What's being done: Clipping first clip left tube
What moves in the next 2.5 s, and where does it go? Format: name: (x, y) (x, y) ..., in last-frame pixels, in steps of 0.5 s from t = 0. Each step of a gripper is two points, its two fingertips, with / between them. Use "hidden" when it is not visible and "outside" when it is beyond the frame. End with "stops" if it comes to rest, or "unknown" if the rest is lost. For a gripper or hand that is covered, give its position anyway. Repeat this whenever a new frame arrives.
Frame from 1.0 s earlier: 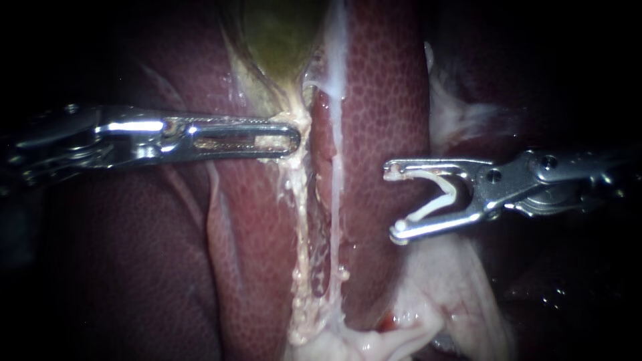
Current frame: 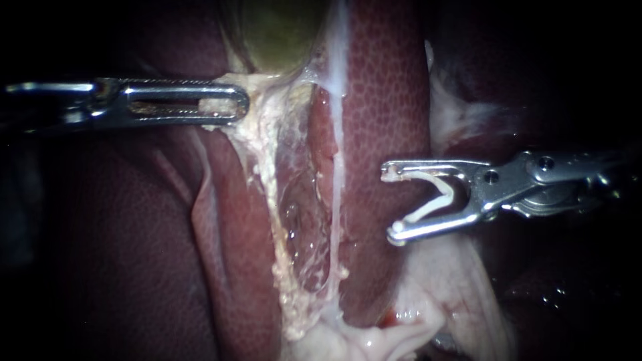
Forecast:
white surgical clip: (425, 198) (364, 220) (315, 240) (296, 255) (284, 269) (275, 280)
right gripper: (382, 167)/(389, 239) (325, 190)/(327, 257) (283, 210)/(280, 273) (264, 226)/(263, 288) (251, 241)/(253, 303) (240, 253)/(245, 315)

